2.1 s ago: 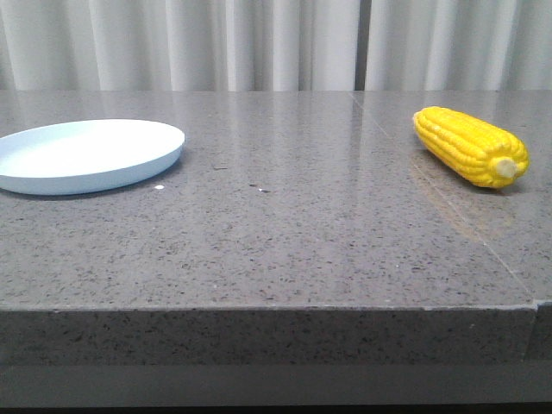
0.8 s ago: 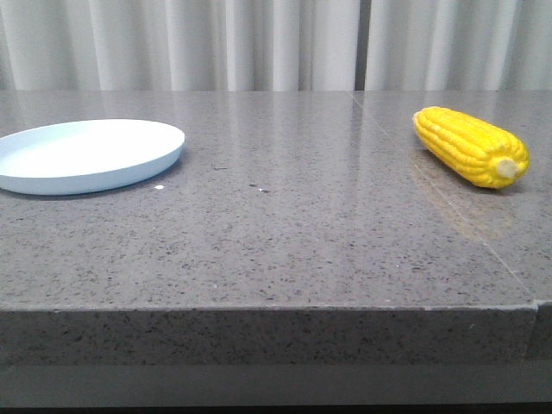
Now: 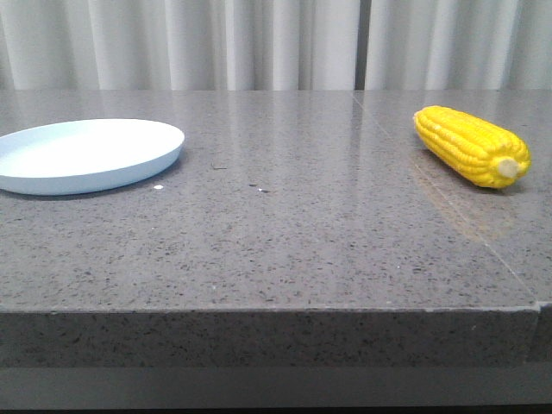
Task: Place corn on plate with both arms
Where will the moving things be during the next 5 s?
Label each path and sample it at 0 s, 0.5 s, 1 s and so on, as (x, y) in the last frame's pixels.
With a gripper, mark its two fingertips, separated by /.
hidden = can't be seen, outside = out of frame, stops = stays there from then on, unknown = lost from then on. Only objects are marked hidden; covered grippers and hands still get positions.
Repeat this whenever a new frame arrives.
light blue plate: (84, 156) (84, 156) (84, 156) (84, 156) (84, 156) (87, 156) (94, 157) (101, 157) (133, 159) (200, 163) (264, 167)
robot's left gripper: outside outside outside outside outside outside outside/(32, 146) (3, 141)/(8, 141) (54, 87)/(56, 87) (174, 91)/(176, 90) (172, 131)/(185, 125)

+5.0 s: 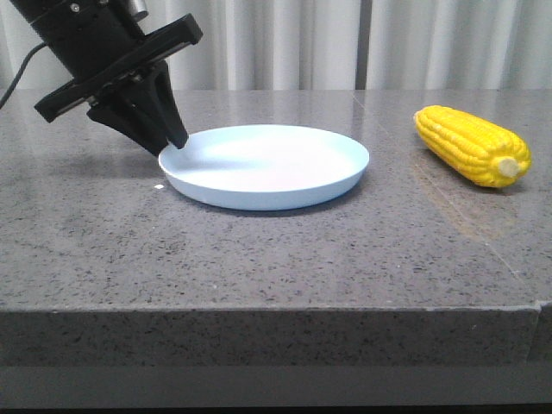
yellow corn cob: (472, 147) (472, 147) (472, 147) (472, 147) (472, 147) (472, 147) (472, 147) (472, 147) (472, 147) (472, 144) (473, 123)
robot's left gripper: (172, 131)/(184, 125) (71, 52)/(94, 47) outside outside outside outside outside stops
robot's right gripper: outside outside outside outside outside outside outside outside outside (496, 62)/outside (442, 159)/(505, 170)

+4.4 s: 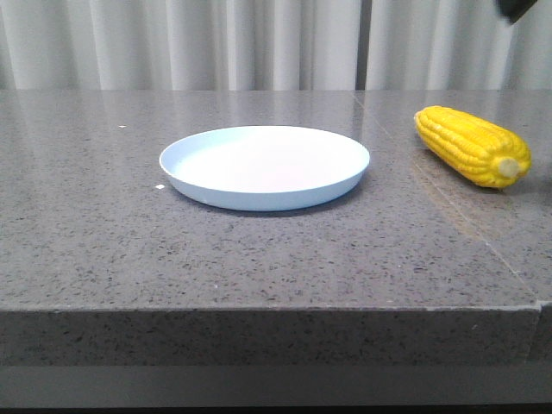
yellow corn cob: (472, 147) (472, 126) (473, 105) (453, 94) (360, 115) (297, 135) (285, 145) (280, 148) stops
robot's right gripper: (521, 33)/outside (441, 155)/(507, 167) (445, 158)/(485, 167) (433, 93)/(477, 99) (277, 109)/(321, 117) (278, 151)/(320, 158) (262, 151)/(312, 163) (257, 117)/(322, 134) (309, 27)/(310, 27) outside outside

